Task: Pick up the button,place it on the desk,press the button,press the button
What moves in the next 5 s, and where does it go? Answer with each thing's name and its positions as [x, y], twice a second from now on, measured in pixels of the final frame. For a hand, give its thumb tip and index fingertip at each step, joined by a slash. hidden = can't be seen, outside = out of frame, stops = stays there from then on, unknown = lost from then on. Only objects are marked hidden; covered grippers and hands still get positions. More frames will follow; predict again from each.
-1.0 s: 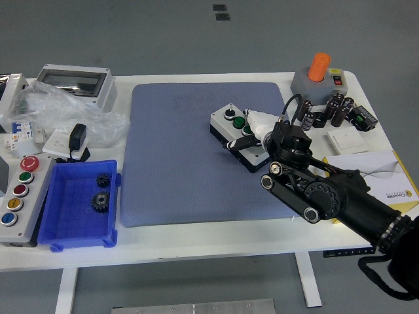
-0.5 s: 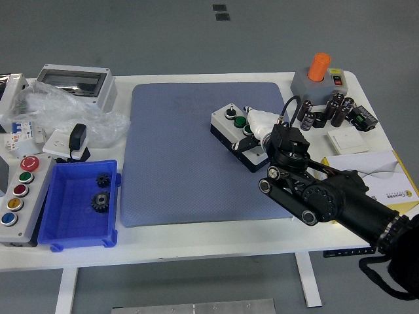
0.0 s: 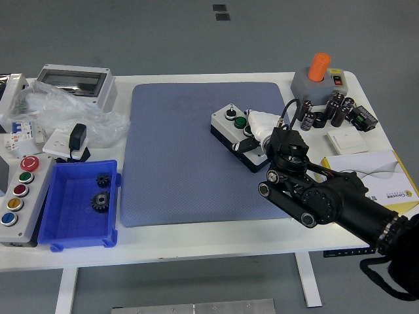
grey button box with four controls: [242, 137] [242, 135] [232, 125] [213, 133] [206, 143] [208, 144] [210, 146] [211, 149] [213, 149] [215, 147] [216, 146]
right robot hand: [233, 148]/[246, 111] [234, 145]/[247, 109] [227, 138]/[233, 98] [216, 152]/[207, 107] [209, 161]/[198, 116] [212, 163]/[197, 120] [215, 166]/[197, 124] [216, 167]/[198, 128] [218, 167]/[199, 128] [222, 164]/[203, 126] [222, 159]/[204, 124]

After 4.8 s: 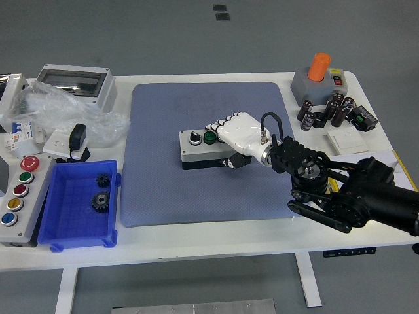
right robot hand: [224, 162]/[206, 128] [220, 155]/[202, 118] [223, 146]/[202, 115] [244, 135]/[225, 102] [263, 133]/[249, 101] [259, 145]/[245, 120] [253, 149]/[242, 129] [250, 149]/[239, 130] [249, 154]/[238, 133] [247, 128]/[234, 105] [289, 98]/[283, 79]

